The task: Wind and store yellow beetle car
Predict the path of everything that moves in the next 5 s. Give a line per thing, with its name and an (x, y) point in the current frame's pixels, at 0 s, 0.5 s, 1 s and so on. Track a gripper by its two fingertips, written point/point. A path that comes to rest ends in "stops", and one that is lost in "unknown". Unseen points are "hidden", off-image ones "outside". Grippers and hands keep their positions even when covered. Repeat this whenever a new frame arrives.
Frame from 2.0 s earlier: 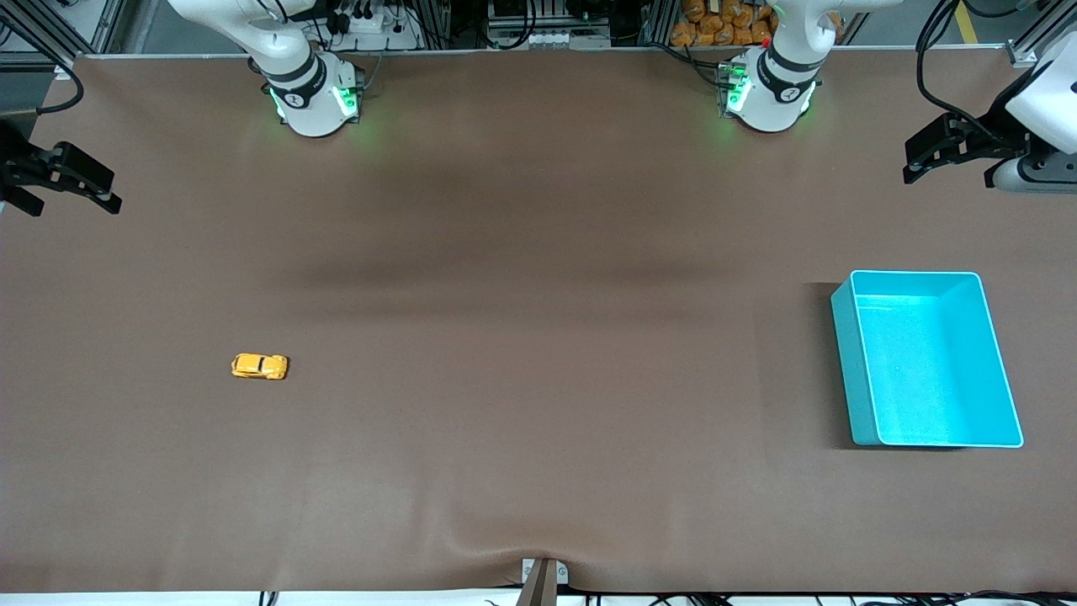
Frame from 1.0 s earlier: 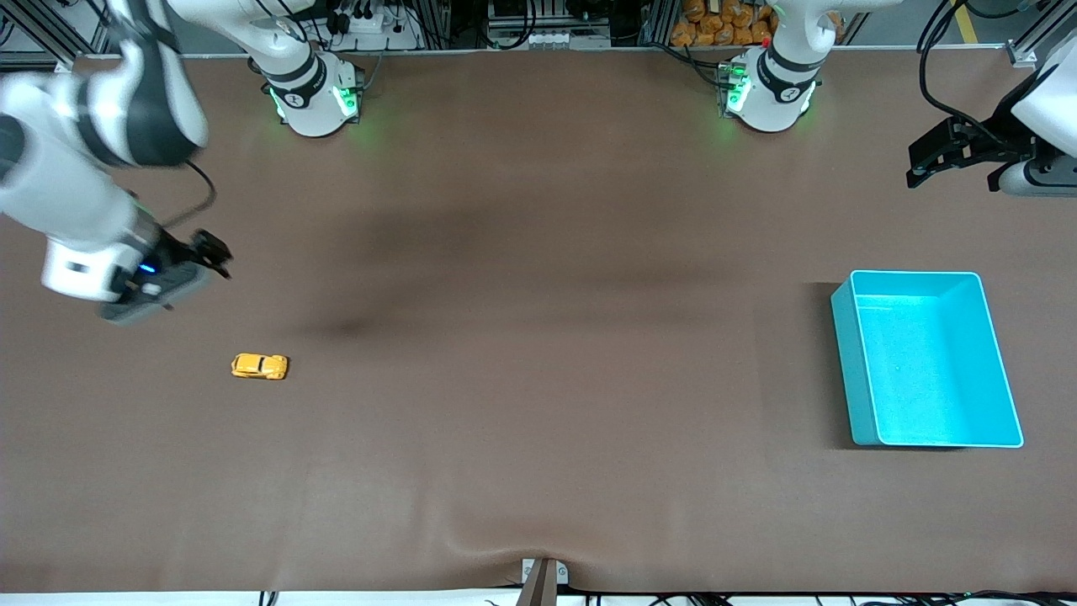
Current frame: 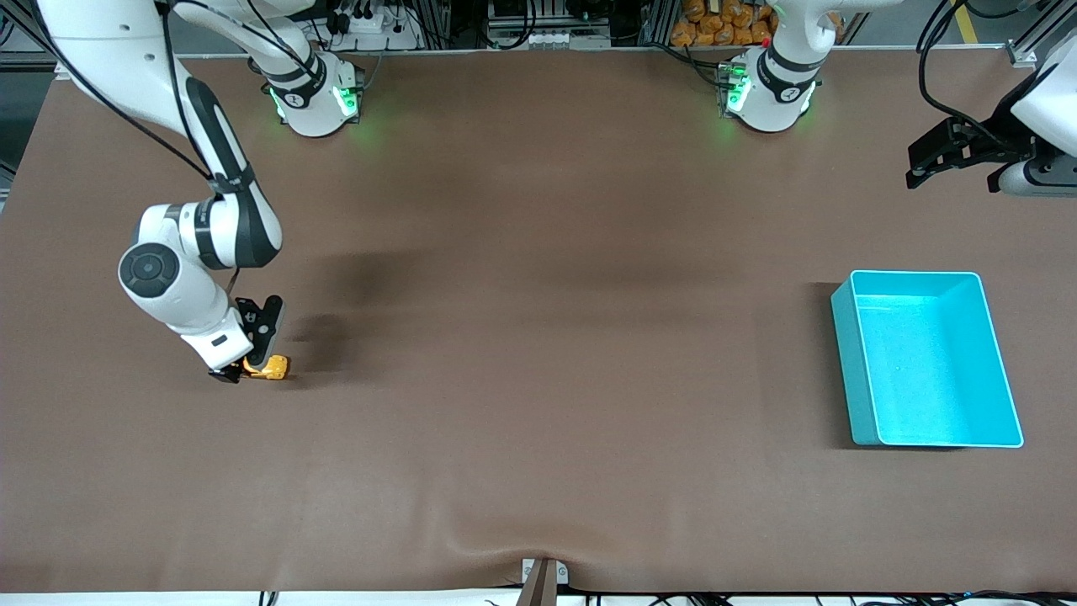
yellow beetle toy car: (259, 365) (259, 365) (259, 365) (258, 366) (254, 367) (247, 367) (234, 366) (217, 364) (200, 363) (183, 361) (170, 360)
robot's right gripper: (244, 372)/(257, 335) (240, 380)/(249, 349) (247, 380)/(255, 351) (253, 375)/(258, 357) (247, 374)/(252, 357) (240, 374)/(245, 357) (226, 373)/(230, 356) (210, 373)/(214, 355) (191, 371)/(196, 354) (173, 370)/(178, 352) (160, 368)/(166, 351)

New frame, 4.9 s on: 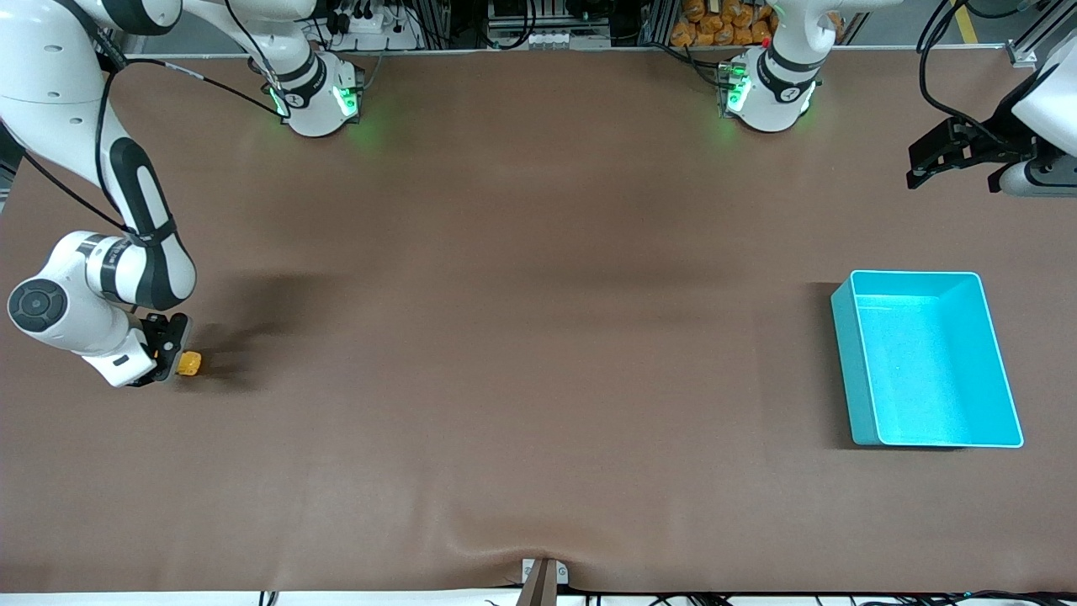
yellow beetle toy car: (173, 360) (160, 360) (146, 359) (139, 359) (158, 360) (295, 373) (511, 382) (698, 385) (790, 382) (799, 381) (808, 381)
robot's left gripper: (913, 182)/(988, 185) (913, 182)/(988, 185) (913, 182)/(988, 185) (913, 182)/(988, 185) (912, 182)/(987, 185) (912, 182)/(987, 185) (912, 182)/(987, 185) (912, 182)/(987, 185) (912, 184)/(987, 187) (913, 187)/(987, 190) (899, 258)/(965, 257)
robot's right gripper: (163, 368)/(169, 351) (149, 367)/(156, 350) (134, 365)/(141, 348) (126, 366)/(133, 347) (109, 390)/(125, 347) (103, 391)/(119, 347) (105, 392)/(123, 348) (102, 394)/(122, 350) (86, 402)/(109, 355) outside outside/(51, 305)

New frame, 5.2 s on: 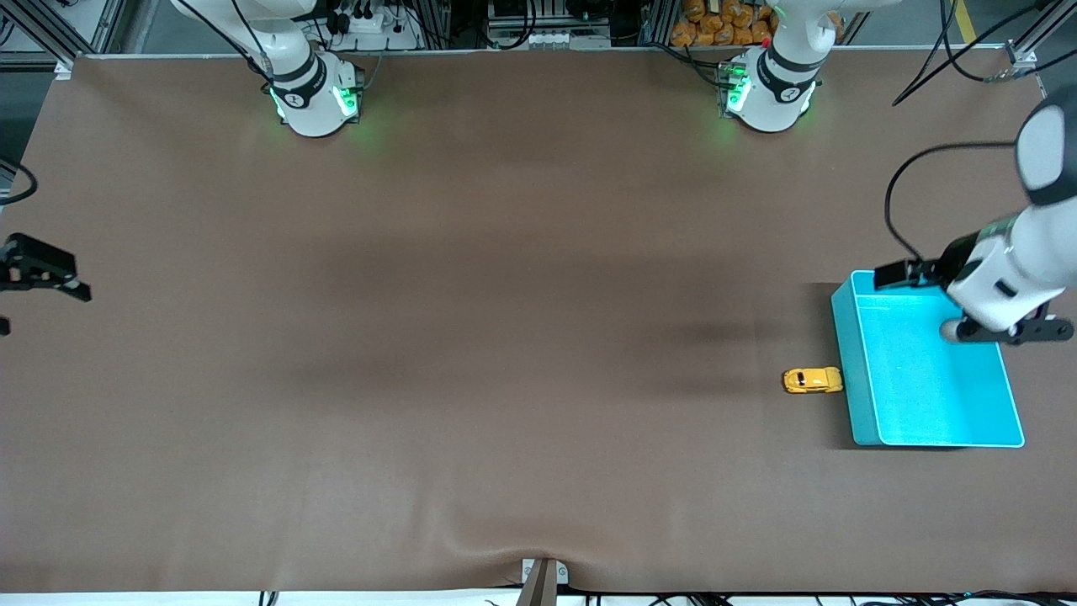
yellow beetle toy car: (813, 380) (813, 380) (813, 380) (813, 380) (813, 380) (813, 380) (813, 379) (847, 377) (899, 375) (951, 372) (952, 371)
robot's left gripper: (878, 285)/(939, 283) (869, 322)/(921, 309) (851, 340)/(891, 312) (835, 379)/(853, 338) (833, 393)/(830, 346) (812, 399)/(808, 354) (808, 391)/(806, 369) (791, 397)/(792, 376) (830, 387)/(836, 364) (935, 380)/(950, 361) (940, 366)/(962, 356)
robot's right gripper: (13, 326)/(88, 295) (29, 245)/(112, 240) (37, 198)/(111, 200) (18, 185)/(91, 190) (26, 184)/(101, 182) (41, 187)/(115, 180) (42, 192)/(115, 185) (45, 189)/(118, 182) (33, 185)/(108, 178) stops

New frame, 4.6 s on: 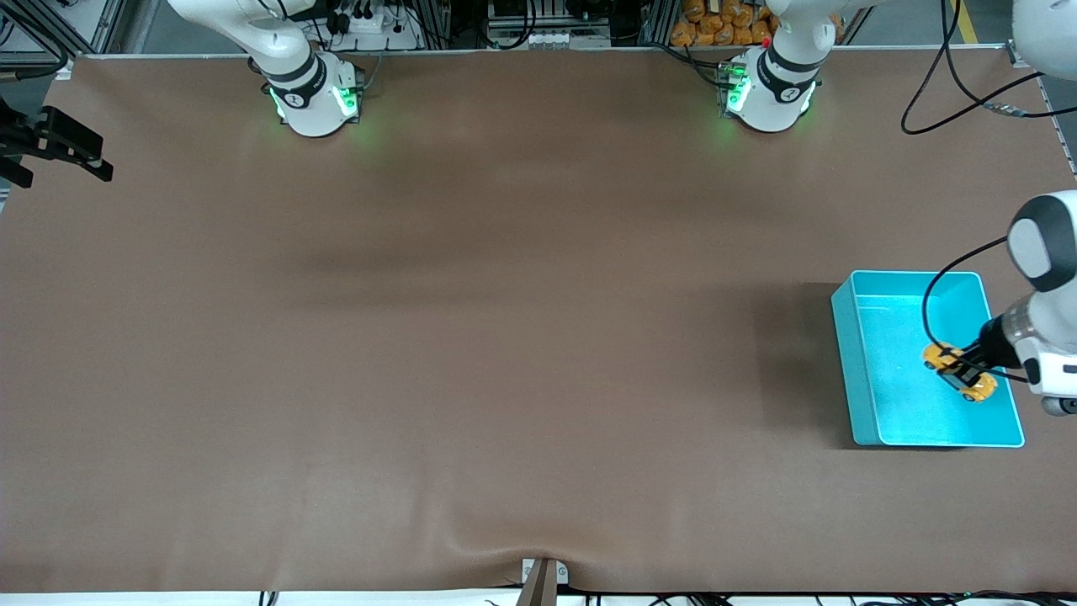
yellow beetle toy car: (959, 372) (951, 371) (942, 370) (929, 369) (902, 368) stops
robot's left gripper: (944, 377)/(960, 359) (936, 365)/(959, 356) (940, 354)/(965, 352) (910, 366)/(934, 366) (885, 363)/(907, 363) (885, 362)/(926, 362) (923, 331)/(982, 333) (867, 268)/(933, 268) (889, 212)/(961, 213) (905, 192)/(978, 193) (912, 189)/(986, 195)

